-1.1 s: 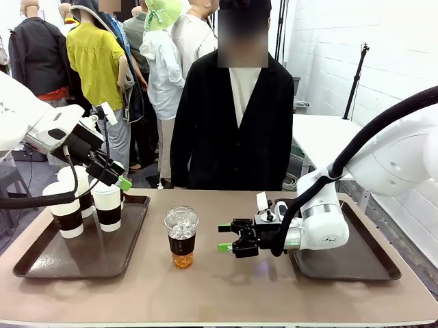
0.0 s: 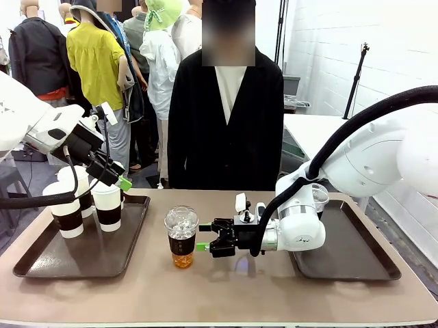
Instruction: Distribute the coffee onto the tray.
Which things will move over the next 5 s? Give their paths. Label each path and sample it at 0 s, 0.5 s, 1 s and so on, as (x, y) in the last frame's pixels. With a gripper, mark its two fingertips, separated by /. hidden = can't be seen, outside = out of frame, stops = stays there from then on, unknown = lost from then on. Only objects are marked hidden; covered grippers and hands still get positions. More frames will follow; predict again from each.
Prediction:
clear iced coffee cup with black sleeve: (181, 236) (181, 236) (181, 236) (181, 236) (180, 236) (181, 234) (198, 223) (236, 204) (267, 197) (284, 204) (295, 211)
robot's right gripper: (198, 229)/(195, 246) (190, 232)/(187, 249) (184, 233)/(181, 250) (179, 231)/(176, 248) (174, 233)/(171, 248) (172, 234)/(170, 244) (187, 213)/(185, 221) (228, 196)/(228, 204) (262, 196)/(264, 204) (276, 202)/(279, 210) (282, 211)/(285, 219)

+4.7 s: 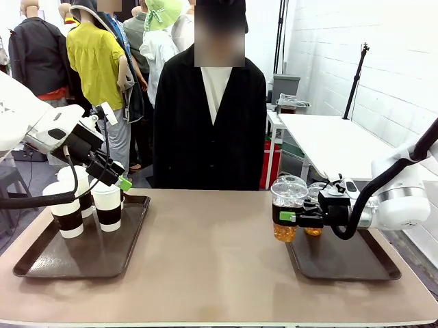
clear iced coffee cup with black sleeve: (287, 208) (300, 213) (307, 219) (311, 223) (315, 228) (317, 232) (318, 236) stops
robot's right gripper: (276, 207)/(279, 215) (289, 211)/(292, 219) (297, 218)/(299, 226) (300, 227)/(302, 236) (306, 226)/(307, 235) (306, 231)/(308, 240) (308, 233)/(311, 244) (313, 233)/(318, 249) (323, 233)/(327, 249) (329, 235)/(333, 250) (328, 235)/(333, 250)

